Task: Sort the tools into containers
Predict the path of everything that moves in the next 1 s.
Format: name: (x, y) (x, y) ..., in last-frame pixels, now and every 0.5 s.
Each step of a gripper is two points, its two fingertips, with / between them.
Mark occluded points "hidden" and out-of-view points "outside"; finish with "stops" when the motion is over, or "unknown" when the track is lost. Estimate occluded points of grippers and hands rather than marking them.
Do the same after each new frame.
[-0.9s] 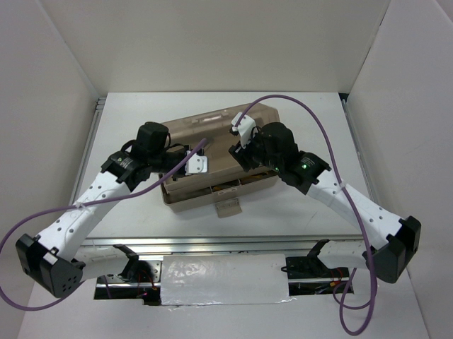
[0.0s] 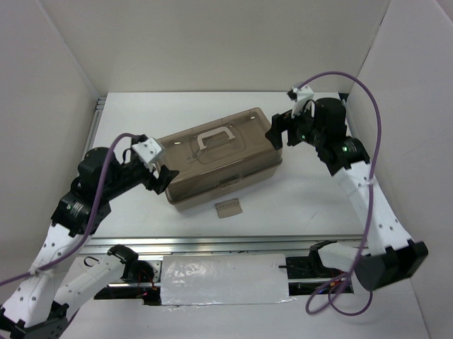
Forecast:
robot's left gripper: (164, 152)/(180, 170) (137, 174)/(159, 172) (159, 156)/(170, 152)
robot's right gripper: (265, 135)/(285, 124) (267, 131)/(283, 132) (264, 139)/(276, 141)

